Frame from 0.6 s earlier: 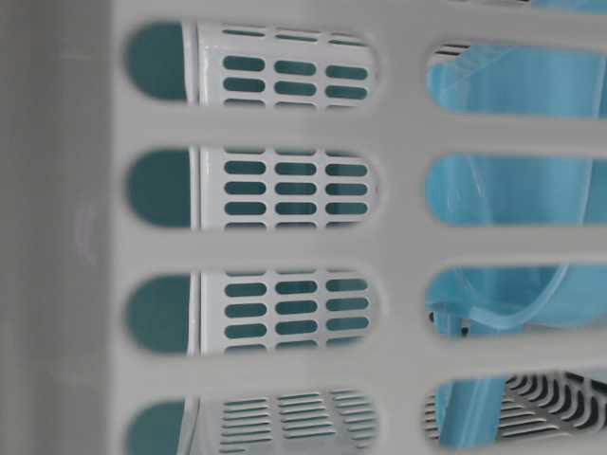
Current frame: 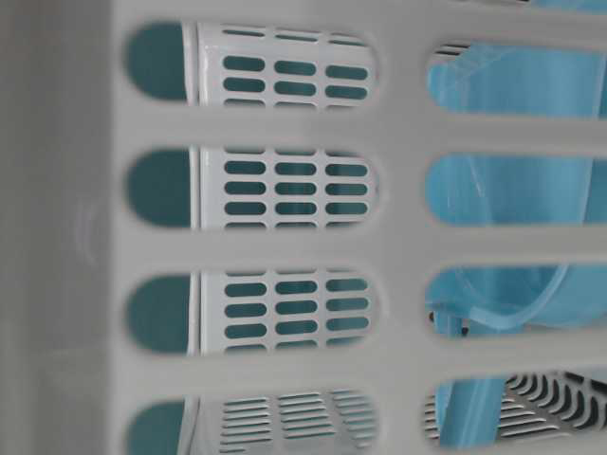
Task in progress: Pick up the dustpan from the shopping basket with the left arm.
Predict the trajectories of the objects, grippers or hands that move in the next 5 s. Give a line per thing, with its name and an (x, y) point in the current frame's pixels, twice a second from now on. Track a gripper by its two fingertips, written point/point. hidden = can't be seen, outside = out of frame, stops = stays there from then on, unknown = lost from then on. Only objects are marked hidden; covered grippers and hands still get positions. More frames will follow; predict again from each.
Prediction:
blue plastic dustpan: (531, 190) (531, 190) (531, 190) (530, 191) (527, 193) hidden hidden hidden hidden hidden (38, 76)
black robot gripper: outside outside outside (419, 331)/(428, 386) (536, 355)/(561, 391) outside outside outside outside outside outside

